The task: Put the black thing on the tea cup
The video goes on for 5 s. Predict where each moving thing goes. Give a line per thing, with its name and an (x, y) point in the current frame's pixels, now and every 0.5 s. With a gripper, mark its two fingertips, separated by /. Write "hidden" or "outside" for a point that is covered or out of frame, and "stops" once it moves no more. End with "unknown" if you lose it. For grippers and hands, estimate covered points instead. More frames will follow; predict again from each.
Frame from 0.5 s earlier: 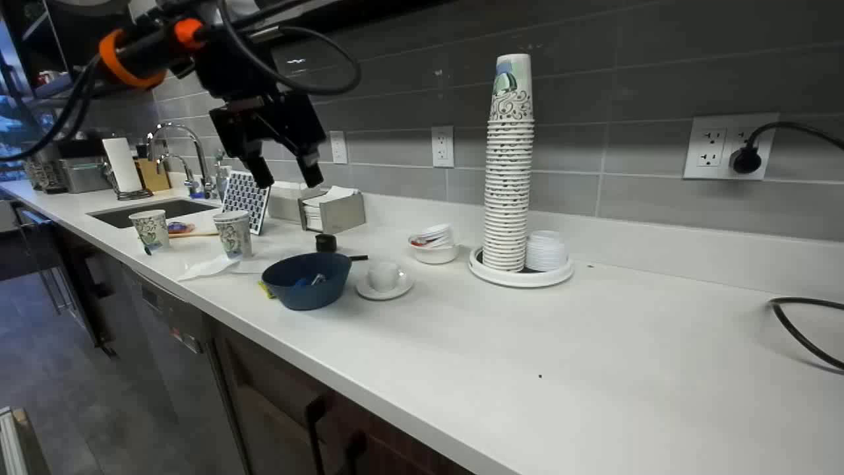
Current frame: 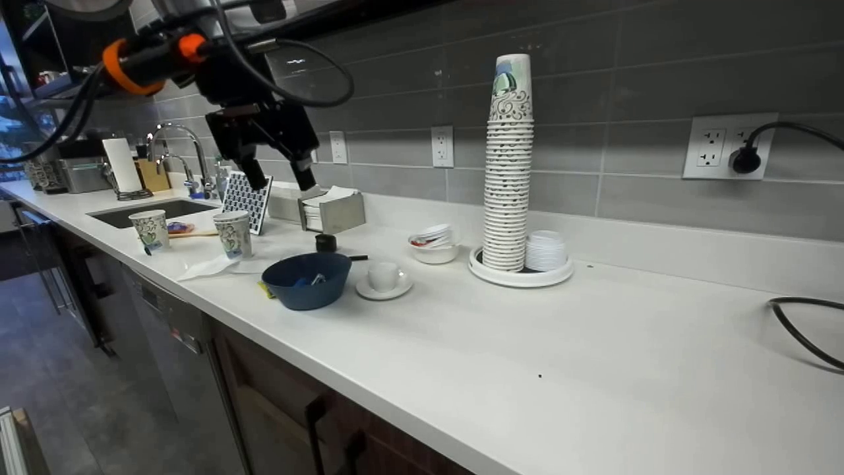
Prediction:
small black cylinder: (326, 243) (326, 243) (326, 243) (326, 243) (326, 243) (326, 243) (326, 243) (326, 243) (325, 223) (336, 211) (356, 211)
gripper: (307, 188)/(263, 189) (249, 207)/(208, 207) (283, 190)/(254, 190) (293, 196)/(264, 196) (293, 229)/(265, 226) (322, 229)/(296, 225) (337, 240)/(312, 235) (341, 248)/(324, 245) (328, 236)/(319, 235) (355, 201)/(347, 199) (364, 208)/(356, 205)

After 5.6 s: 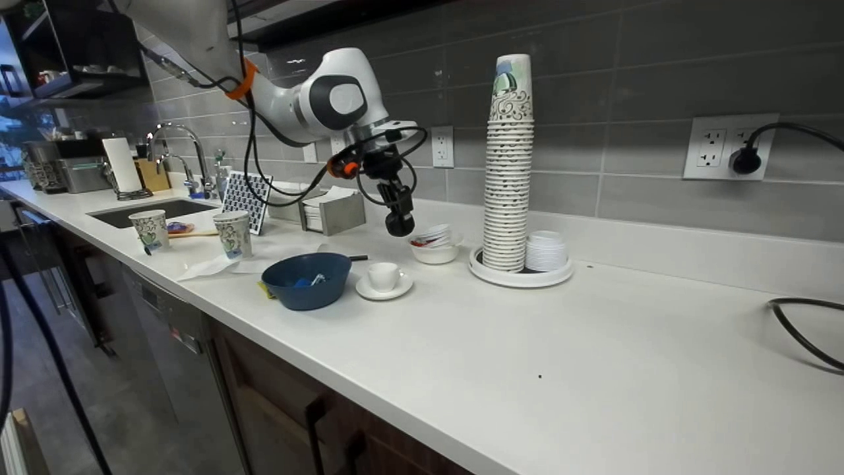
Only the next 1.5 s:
small black cylinder: (400, 224) (404, 236) (395, 242) (386, 247)
gripper: (410, 229)/(405, 226) (417, 243)/(413, 241) (406, 248)/(402, 247) (396, 253)/(391, 252)

